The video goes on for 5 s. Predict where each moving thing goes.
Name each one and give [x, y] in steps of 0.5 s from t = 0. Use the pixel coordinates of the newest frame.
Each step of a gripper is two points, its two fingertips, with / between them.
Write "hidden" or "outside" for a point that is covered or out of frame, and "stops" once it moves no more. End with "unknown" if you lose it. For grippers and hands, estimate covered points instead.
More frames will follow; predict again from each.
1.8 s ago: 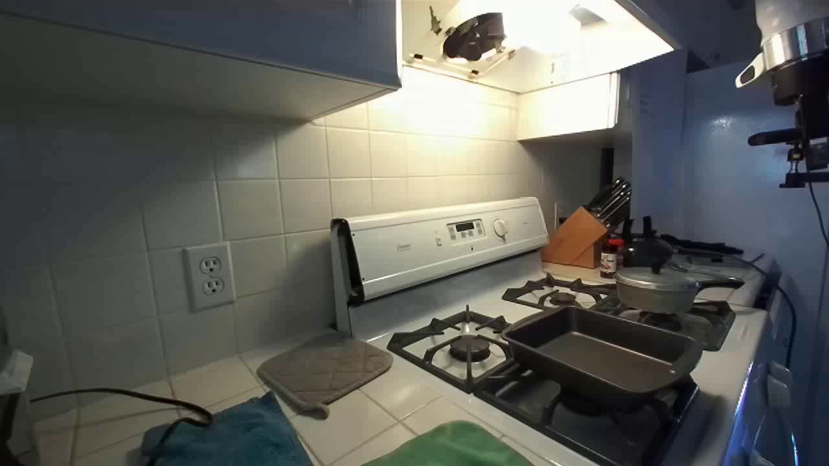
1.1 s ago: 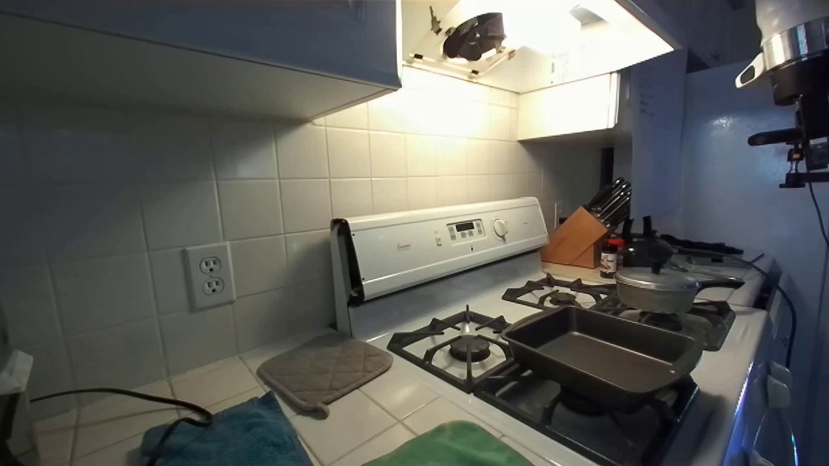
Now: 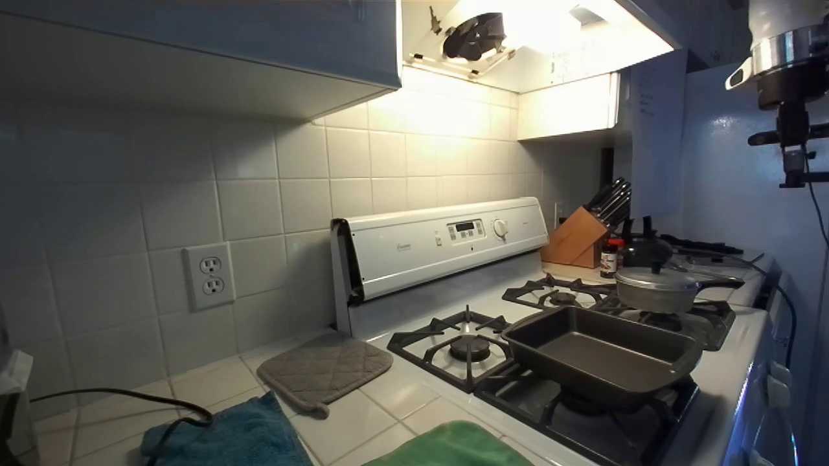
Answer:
gripper: [796, 173]/[794, 172] [742, 196]/[741, 200] [703, 227]/[707, 235] [675, 260]/[677, 270] [656, 286]/[655, 296] [656, 286]/[655, 296] [645, 282]/[640, 292] [643, 302]/[640, 315] [633, 325]/[633, 341] [623, 344]/[623, 352] [612, 338]/[611, 340]

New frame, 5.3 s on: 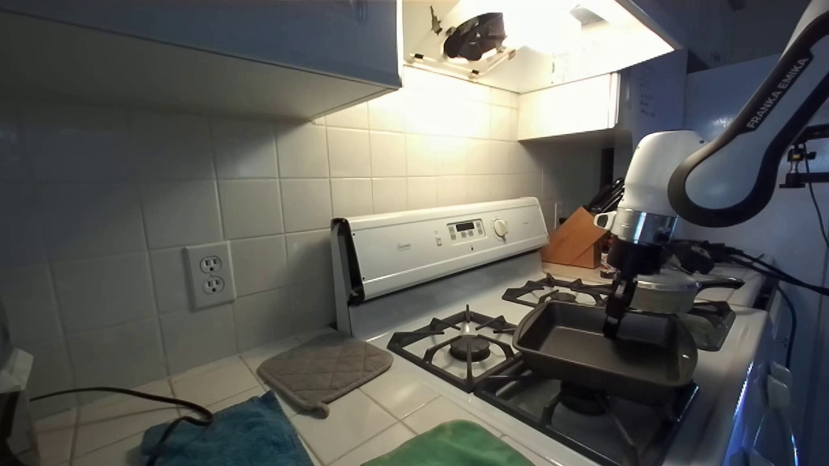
dark rectangular baking pan: [605, 348] [589, 331] [583, 322] [578, 316] [572, 301] [568, 284] [566, 276] stops
gripper: [610, 333]/[609, 335] [602, 315]/[601, 316] [604, 317]/[603, 318] [600, 308]/[598, 308] [596, 298]/[594, 298] [599, 284]/[597, 284] [597, 275]/[595, 275] [591, 274]/[589, 274] stops

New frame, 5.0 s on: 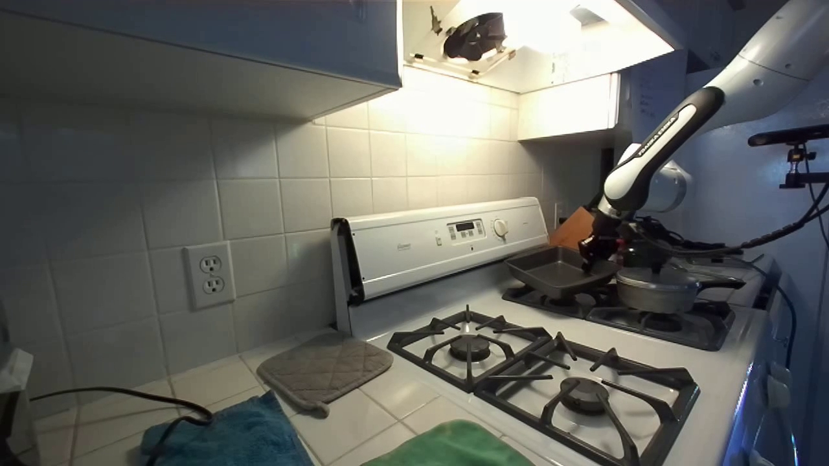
gripper: [587, 271]/[586, 271] [589, 271]/[588, 271] [589, 275]/[588, 275] [587, 277]/[586, 277] [590, 279]/[582, 281] [593, 270]/[575, 273] [598, 257]/[577, 258] [632, 253]/[611, 252] [666, 247]/[649, 254] [666, 247]/[650, 256] [662, 254]/[645, 263]

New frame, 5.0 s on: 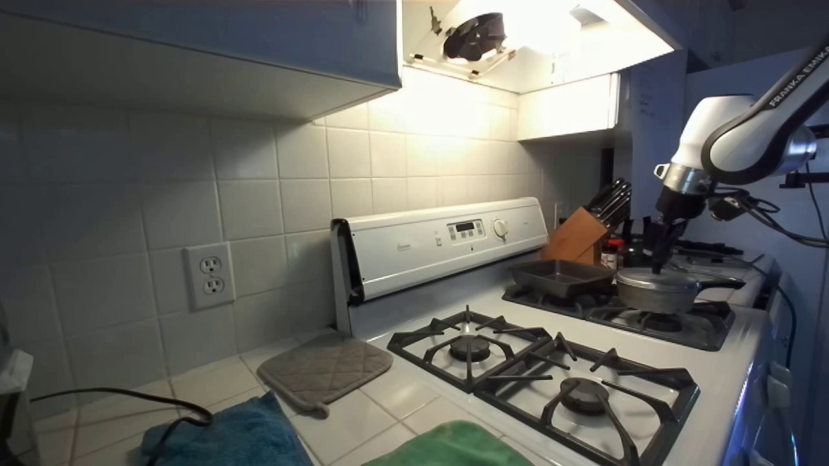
metal lid with black knob: [657, 277] [657, 277] [657, 277] [656, 276] [655, 270] [653, 264] [674, 258] [700, 252] [724, 247] [734, 242] [725, 249]
gripper: [662, 254]/[645, 263] [663, 261]/[645, 270] [658, 267]/[650, 271] [657, 268]/[652, 270] [653, 261]/[648, 263] [654, 253]/[648, 255] [677, 246]/[671, 247] [717, 236]/[708, 237] [731, 236]/[721, 236] [740, 231]/[730, 231] [732, 239]/[723, 239]

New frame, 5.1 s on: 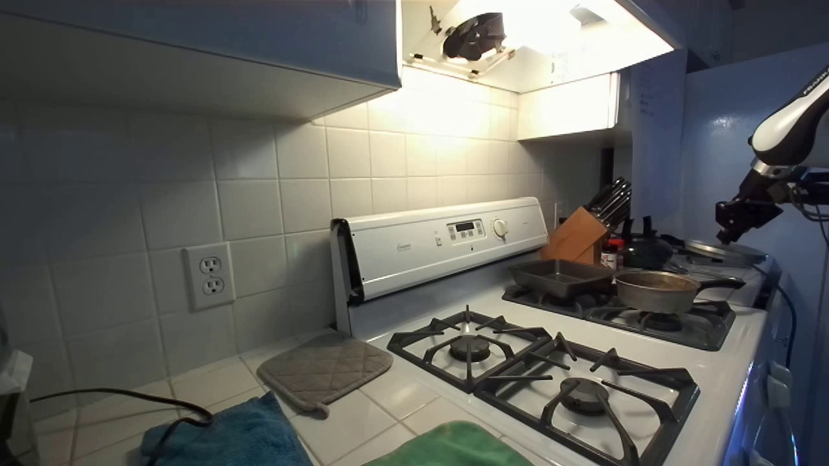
metal lid with black knob: [724, 250] [723, 250] [724, 252] [724, 256] [728, 265] [729, 270] [719, 280] [713, 283] stops
gripper: [731, 240]/[721, 239] [730, 239]/[721, 239] [733, 243]/[723, 243] [731, 245]/[721, 245] [734, 257]/[725, 258] [737, 263]/[728, 264] [724, 271]/[715, 272] [716, 275]/[707, 276] [718, 274]/[700, 275] [727, 266]/[693, 269] [731, 256]/[700, 260]

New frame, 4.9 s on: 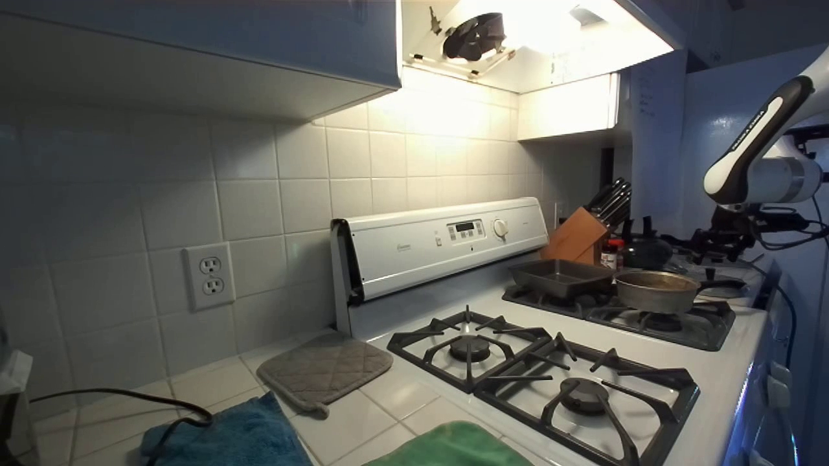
gripper: [730, 260]/[698, 264] [730, 252]/[705, 258] [729, 254]/[720, 257] [712, 258]/[718, 262] [704, 268]/[718, 275] [706, 276]/[722, 286] [705, 283]/[719, 293] [699, 285]/[711, 295] [696, 294]/[703, 300] stops

